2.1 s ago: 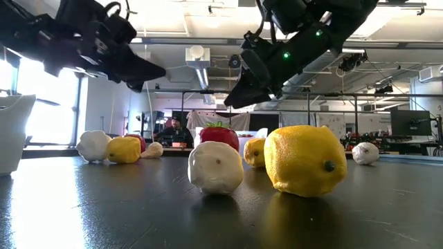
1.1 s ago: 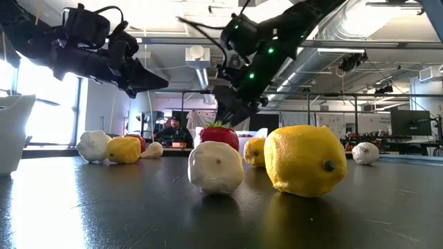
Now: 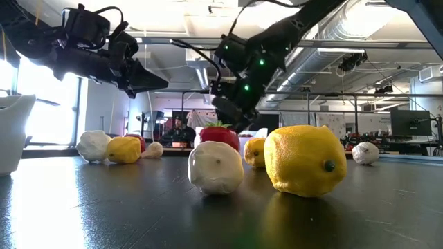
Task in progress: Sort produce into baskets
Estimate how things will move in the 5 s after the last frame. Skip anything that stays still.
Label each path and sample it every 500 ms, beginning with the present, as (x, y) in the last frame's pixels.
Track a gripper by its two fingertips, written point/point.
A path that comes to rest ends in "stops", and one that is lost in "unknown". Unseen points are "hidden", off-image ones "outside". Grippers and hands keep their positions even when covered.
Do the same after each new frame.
red tomato: hidden (227, 125) (238, 129) (244, 133) (244, 140) hidden hidden hidden hidden hidden hidden
right gripper: (217, 142)/(226, 145) (217, 123)/(223, 126) (228, 127)/(235, 129) (234, 130)/(242, 131) (234, 131)/(247, 130) (232, 127)/(242, 124) (258, 118)/(268, 115) (284, 109)/(294, 105) (323, 114)/(326, 110) (351, 121)/(344, 119) (358, 136)/(351, 132)

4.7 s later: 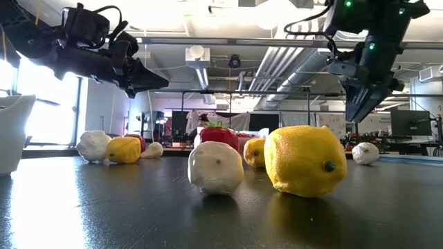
white garlic bulb: (365, 154) (365, 154) (363, 154) (360, 153) hidden hidden hidden hidden hidden hidden (287, 129)
right gripper: (357, 123)/(347, 121) (359, 144)/(354, 140) (370, 160)/(364, 155) (374, 156)/(367, 150) (372, 150)/(364, 146) (370, 151)/(360, 148) (368, 151)/(355, 151) (352, 151)/(339, 150) (325, 150)/(315, 149) (299, 149)/(290, 147) (290, 138)/(284, 134)

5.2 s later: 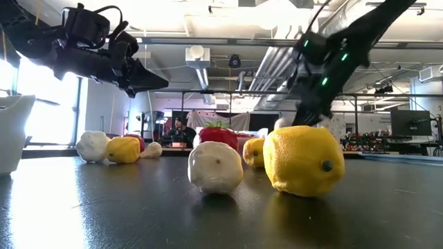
white garlic bulb: (287, 129) (336, 78) (426, 39) hidden hidden hidden hidden hidden hidden hidden hidden
right gripper: (291, 131)/(287, 127) (344, 81)/(339, 74) (442, 40)/(435, 33) outside outside outside outside outside (417, 95)/(413, 89) (343, 127)/(340, 123) (326, 135)/(324, 131)

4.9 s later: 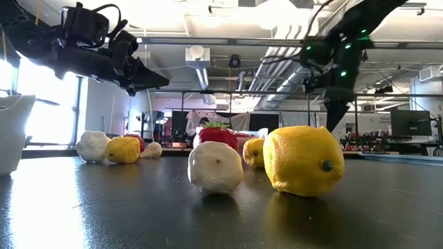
yellow lemon: hidden hidden hidden hidden hidden hidden (289, 114) (243, 81) (222, 58) (219, 52) (219, 52)
left gripper: (170, 81)/(168, 84) (170, 82)/(168, 84) (169, 84)/(167, 86) (169, 84)/(167, 86) (169, 84)/(167, 86) (169, 85)/(167, 88) (170, 83)/(168, 86) (179, 82)/(178, 85) (192, 67)/(192, 74) (203, 47)/(206, 61) (215, 51)/(211, 65)
right gripper: (330, 133)/(327, 129) (314, 140)/(311, 136) (311, 155)/(305, 152) (311, 156)/(305, 153) (311, 156)/(306, 153) (313, 137)/(309, 133) (284, 107)/(291, 106) (242, 68)/(249, 77) (222, 42)/(230, 57) (220, 35)/(228, 52) (220, 35)/(228, 52)

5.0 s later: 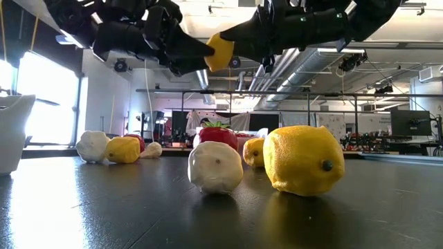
yellow lemon: (219, 52) (219, 49) (218, 51) (185, 32) hidden hidden hidden (3, 101) (3, 116) (6, 117) hidden
white plastic basket: (14, 134) (14, 134) (14, 134) (14, 134) (14, 134) (14, 134) (14, 134) (17, 136) (20, 137) stops
left gripper: (215, 51)/(211, 65) (217, 48)/(211, 62) (216, 51)/(211, 63) (180, 30)/(175, 46) outside outside outside (12, 98)/(0, 98) (17, 118)/(0, 116) (24, 115)/(0, 112) (51, 84)/(0, 82)
right gripper: (220, 35)/(228, 52) (219, 32)/(228, 49) (220, 33)/(228, 51) (228, 12)/(231, 32) (231, 13)/(233, 33) (232, 21)/(234, 40) (232, 24)/(234, 41) (232, 28)/(235, 46) stops

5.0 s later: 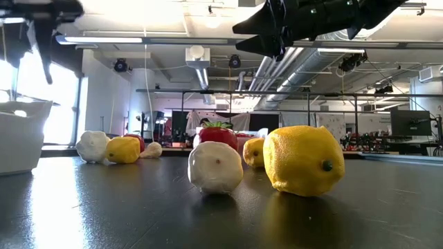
red tomato: (133, 146) (133, 146) (133, 146) (133, 146) (133, 146) (133, 146) (135, 147) (136, 147) (135, 136) (152, 130) (179, 127)
left gripper: (51, 84)/(0, 82) (80, 77)/(45, 69) (109, 82)/(87, 71) (121, 115)/(116, 112) (123, 123)/(127, 120) (127, 138)/(130, 136) (129, 152)/(133, 149) (132, 155)/(136, 151) (133, 140)/(137, 136) (149, 132)/(154, 128) (176, 128)/(182, 126)
right gripper: (232, 28)/(235, 46) (233, 33)/(236, 49) (233, 36)/(237, 51) (234, 42)/(238, 57) (236, 46)/(240, 60) (237, 51)/(242, 65) (237, 51)/(242, 65) (237, 51)/(242, 65) (237, 53)/(242, 66) (237, 56)/(242, 67) (237, 60)/(242, 70)

